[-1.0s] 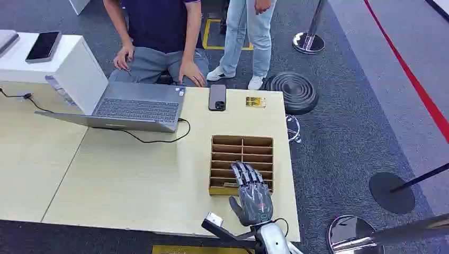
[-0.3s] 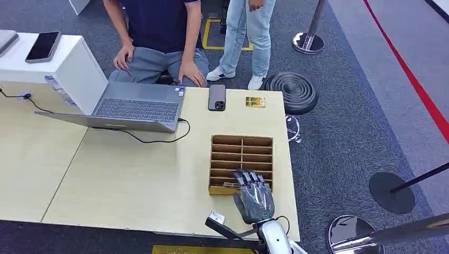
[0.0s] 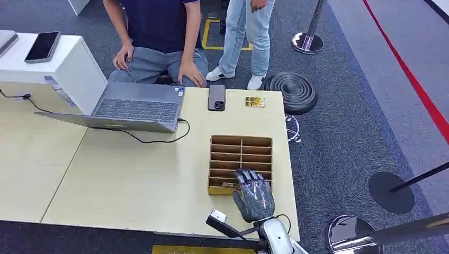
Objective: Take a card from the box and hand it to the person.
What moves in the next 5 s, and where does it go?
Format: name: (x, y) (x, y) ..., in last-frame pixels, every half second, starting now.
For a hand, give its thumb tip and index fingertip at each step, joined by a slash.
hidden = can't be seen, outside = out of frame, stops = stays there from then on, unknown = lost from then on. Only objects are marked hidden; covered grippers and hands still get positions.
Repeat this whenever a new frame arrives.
yellow printed card: (234, 186) (231, 187) (228, 187) (236, 189) (238, 185) (240, 180) (242, 175) (249, 164) (241, 144) (230, 123) (211, 95)
robot hand: (235, 192)/(236, 171) (233, 192)/(234, 179) (231, 190)/(231, 182) (232, 190)/(231, 184) (236, 187)/(236, 180) (241, 183)/(242, 174) (247, 179)/(248, 168) (258, 169)/(259, 156) (251, 149)/(253, 135) (239, 126)/(241, 112) (233, 111)/(237, 91)
seated person's left hand (image left): (130, 60)/(128, 70) (130, 60)/(128, 70) (130, 60)/(128, 69) (130, 60)/(128, 69) (133, 59)/(132, 68) (138, 58)/(136, 66) (142, 57)/(140, 64) (169, 65)/(174, 73) (188, 78)/(191, 86) (205, 92)/(203, 99) (208, 94)/(205, 100)
seated person's right hand (image right): (180, 81)/(199, 86) (180, 81)/(200, 86) (179, 81)/(199, 86) (179, 81)/(199, 86) (180, 81)/(200, 86) (181, 81)/(201, 86) (183, 81)/(203, 86) (197, 85)/(209, 86) (201, 86)/(211, 86) stops
standing person's hand: (251, 6)/(253, 12) (252, 7)/(253, 13) (254, 8)/(255, 14) (254, 8)/(255, 15) (249, 7)/(250, 13) (242, 5)/(244, 11) (235, 4)/(237, 9) outside outside outside outside

